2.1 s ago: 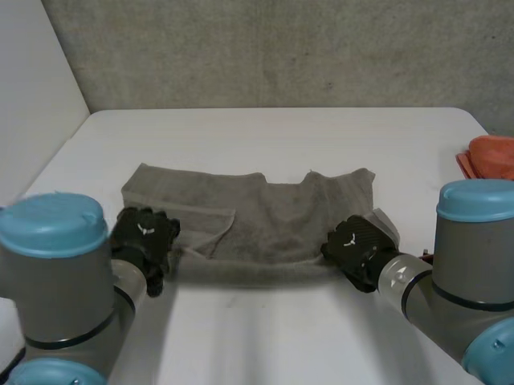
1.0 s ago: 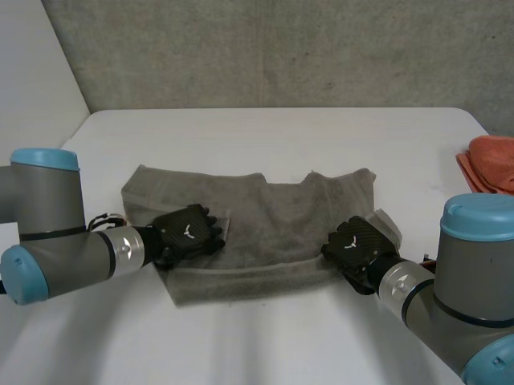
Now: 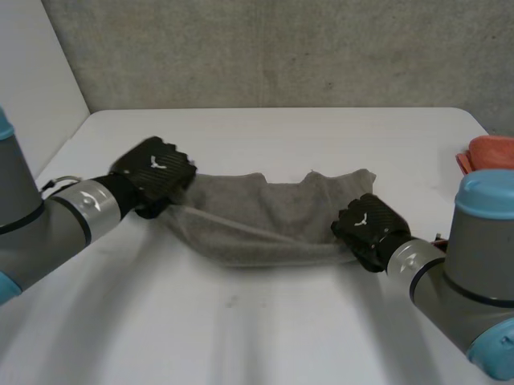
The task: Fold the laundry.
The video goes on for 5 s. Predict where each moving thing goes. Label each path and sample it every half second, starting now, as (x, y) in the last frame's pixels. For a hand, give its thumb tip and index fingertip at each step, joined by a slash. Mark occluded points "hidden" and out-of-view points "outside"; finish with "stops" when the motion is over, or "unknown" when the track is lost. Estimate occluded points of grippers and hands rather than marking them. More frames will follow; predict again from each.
grey towel: (257, 217) (259, 151) (261, 116) (266, 196) (277, 235) (280, 233) (290, 228) (286, 231) (286, 231) (286, 231) (278, 211)
left robot hand: (169, 205)/(190, 180) (137, 117)/(149, 91) (120, 78)/(125, 50) (152, 215)/(161, 181) (158, 258)/(170, 226) (156, 253)/(167, 221) (149, 238)/(158, 205) (149, 241)/(159, 209) (150, 245)/(162, 210) (152, 249)/(164, 215) (134, 214)/(143, 180)
right robot hand: (352, 250)/(334, 229) (371, 134)/(357, 107) (381, 78)/(369, 50) (366, 230)/(341, 205) (392, 238)/(346, 181) (396, 244)/(355, 206) (412, 224)/(386, 193) (431, 291)/(398, 229) (419, 284)/(391, 232) (395, 275)/(372, 228) (415, 213)/(398, 183)

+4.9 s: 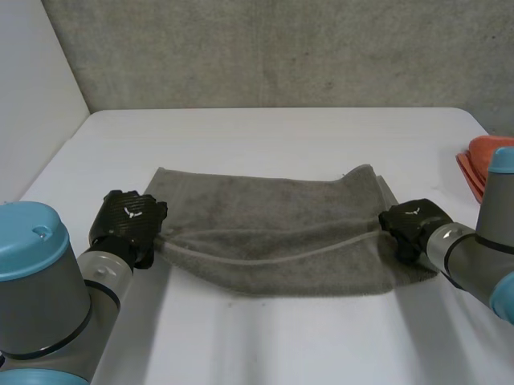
grey towel: (286, 231) (245, 132) (250, 127) (256, 121) (252, 197) (252, 216) (252, 216) (253, 218) (259, 228) (260, 226) (262, 225)
left robot hand: (152, 249)/(164, 215) (63, 76)/(61, 40) (98, 100)/(98, 63) (133, 124)/(135, 85) (147, 247)/(150, 175) (128, 256)/(161, 203) (126, 266)/(168, 230) (118, 256)/(148, 230) (98, 263)/(128, 236) (128, 208)/(146, 182) (152, 188)/(165, 154)
right robot hand: (401, 255)/(383, 225) (472, 47)/(458, 14) (431, 76)/(417, 41) (390, 105)/(375, 67) (399, 223)/(376, 189) (408, 251)/(385, 218) (410, 256)/(384, 222) (413, 262)/(386, 230) (422, 277)/(391, 249) (404, 220)/(383, 195) (401, 198)/(386, 173)

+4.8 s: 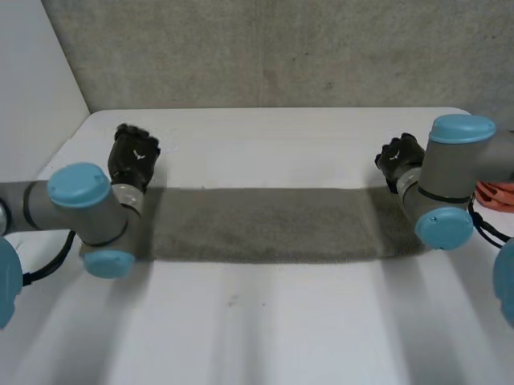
grey towel: (261, 225) (264, 225) (267, 225) (266, 233) (266, 239) (269, 244) (271, 249) (271, 257) (271, 258) (270, 258) (268, 254)
left robot hand: (146, 175)/(157, 150) (160, 209)/(177, 160) (174, 242)/(197, 171) (167, 214)/(188, 136) (165, 198)/(185, 117) (171, 200)/(190, 120) (177, 203)/(196, 123) (217, 259)/(236, 184) (245, 243)/(284, 158) (246, 214)/(296, 124) (243, 221)/(292, 134)
right robot hand: (394, 186)/(378, 163) (412, 217)/(397, 188) (430, 247)/(416, 213) (296, 256)/(271, 226) (220, 265)/(189, 237) (233, 275)/(201, 244) (245, 285)/(213, 250) (296, 284)/(262, 225) (317, 282)/(286, 214) (306, 294)/(273, 227) (290, 296)/(261, 242)

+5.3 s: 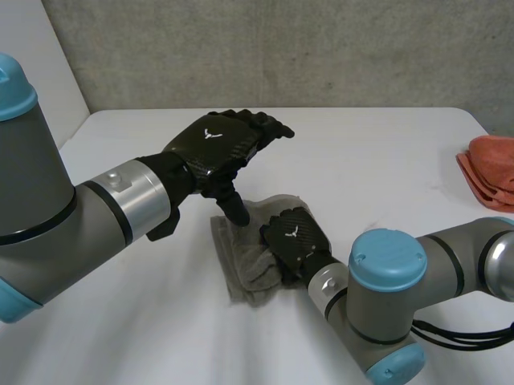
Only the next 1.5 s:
grey towel: (267, 249) (329, 222) (451, 141) (499, 132)
left robot hand: (243, 221)/(292, 135) (246, 226)/(295, 139) (244, 235)/(291, 151) (244, 245)/(289, 164)
right robot hand: (288, 281)/(263, 233) (355, 245)/(335, 205) (471, 139)/(458, 98) outside

